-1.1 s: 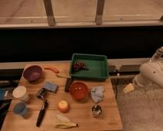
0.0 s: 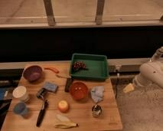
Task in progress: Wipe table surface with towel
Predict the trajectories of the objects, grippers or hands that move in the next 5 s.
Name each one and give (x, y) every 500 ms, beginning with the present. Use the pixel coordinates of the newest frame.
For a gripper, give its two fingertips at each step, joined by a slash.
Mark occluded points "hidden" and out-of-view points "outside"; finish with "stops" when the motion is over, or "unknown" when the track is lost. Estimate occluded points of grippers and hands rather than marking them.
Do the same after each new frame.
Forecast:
light blue towel: (98, 94) (98, 94) (98, 94) (98, 94) (98, 94) (98, 94) (97, 95) (96, 96) (100, 97) (110, 97) (114, 94)
robot's right gripper: (124, 92)/(140, 87) (123, 92)/(138, 86) (109, 93)/(122, 85) (102, 99)/(113, 90) (100, 100)/(110, 90) (96, 100)/(105, 90) (92, 99)/(100, 89) (91, 99)/(97, 91) (97, 98)/(98, 97) (110, 98)/(110, 98) (112, 94)/(113, 93)

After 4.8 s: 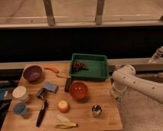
light blue towel: (116, 96) (111, 91) (102, 93) (103, 104) (106, 102) (105, 92) (96, 96) (96, 101) (101, 98) (100, 93) (96, 99)
robot's right gripper: (114, 96)/(114, 95) (108, 91)/(108, 90) (99, 93)/(100, 92) (101, 104)/(101, 103) (104, 101)/(105, 100) (103, 92)/(103, 91) (93, 93)/(93, 92) (91, 101)/(91, 100) (99, 98)/(99, 97) (98, 92)/(99, 91) (91, 98)/(92, 97)

